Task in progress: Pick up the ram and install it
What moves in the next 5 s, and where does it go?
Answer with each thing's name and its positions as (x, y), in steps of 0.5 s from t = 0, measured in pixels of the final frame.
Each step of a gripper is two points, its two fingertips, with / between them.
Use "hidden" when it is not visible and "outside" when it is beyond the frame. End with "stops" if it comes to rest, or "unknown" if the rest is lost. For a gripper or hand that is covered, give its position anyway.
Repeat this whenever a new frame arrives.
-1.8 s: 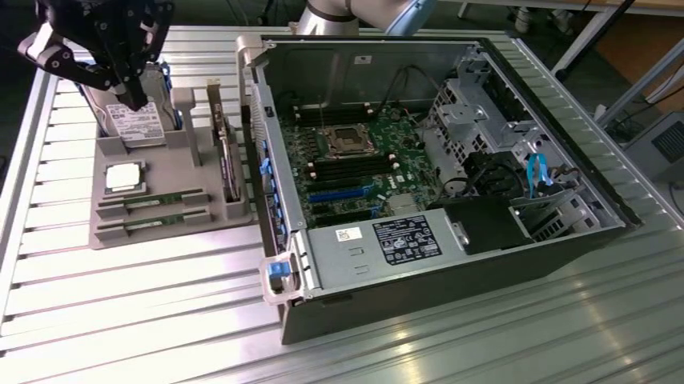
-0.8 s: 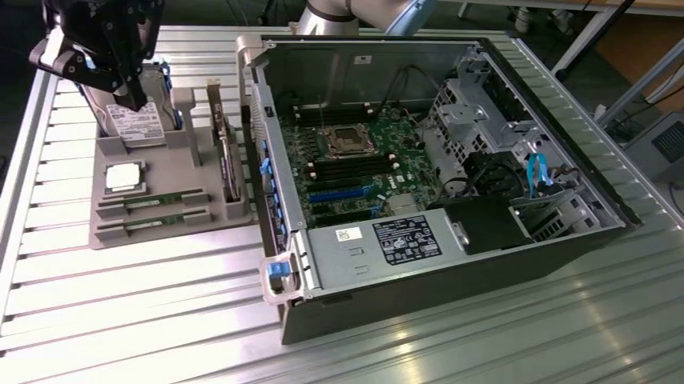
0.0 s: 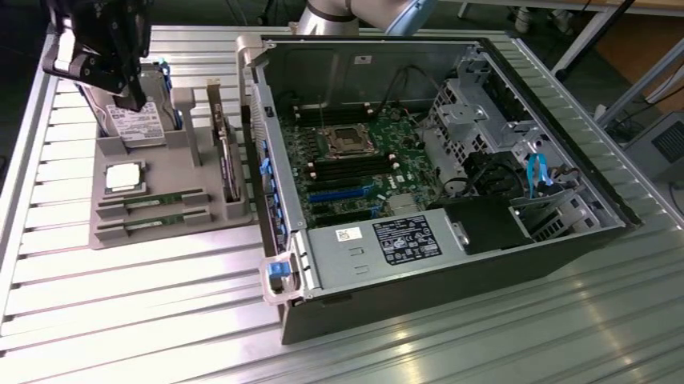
black robot gripper: (131, 110)/(142, 90) (130, 111)/(138, 89) (129, 111)/(136, 89) (129, 111)/(134, 89) (130, 117)/(134, 94) (131, 122)/(135, 100) (132, 128)/(135, 105) (133, 133)/(136, 111) (135, 139)/(136, 117) (136, 145)/(137, 122) (137, 148)/(138, 126)

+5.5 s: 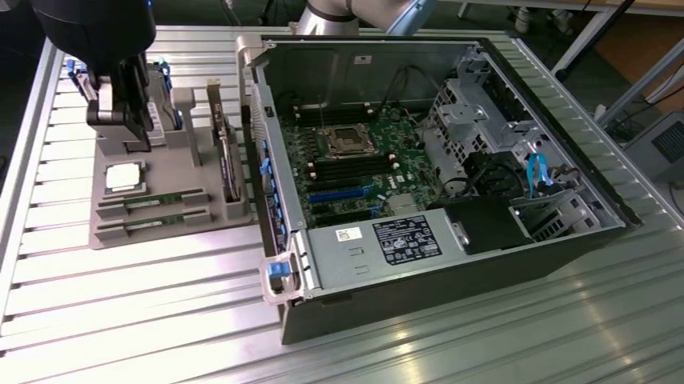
black robot gripper: (138, 150)/(139, 129) (140, 154)/(140, 133) (142, 157)/(142, 137) (143, 159)/(143, 139) (145, 162)/(143, 143) (146, 167)/(145, 147) (147, 171)/(146, 152) (147, 175)/(146, 156) (148, 177)/(146, 158) (149, 180)/(147, 162) (150, 184)/(148, 166)

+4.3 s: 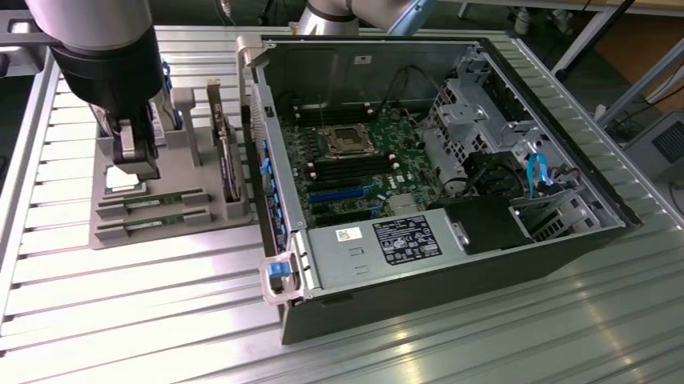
black robot gripper: (149, 178)/(146, 160) (150, 182)/(147, 164) (151, 186)/(148, 169) (152, 190)/(149, 173) (152, 194)/(150, 177) (152, 198)/(150, 181) (152, 202)/(150, 186) (153, 206)/(151, 191) (154, 211)/(152, 197) (155, 216)/(153, 202) (156, 220)/(154, 207)

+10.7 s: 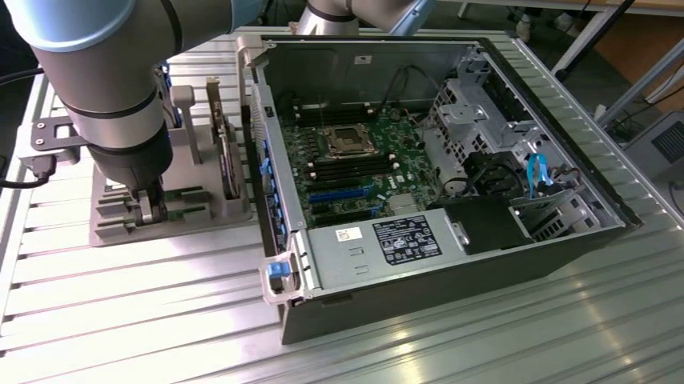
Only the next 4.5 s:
green RAM stick: (153, 219) (152, 216) (151, 214) (150, 211) (148, 208) (146, 205) (143, 201) (140, 195) (137, 189) (135, 186)
black robot gripper: (155, 220)/(154, 215) (154, 218)/(153, 213) (152, 215)/(151, 211) (151, 212)/(150, 208) (149, 209)/(148, 204) (147, 205)/(146, 201) (144, 201)/(143, 196) (142, 195)/(141, 191) (139, 190)/(138, 186) (138, 187)/(137, 182)

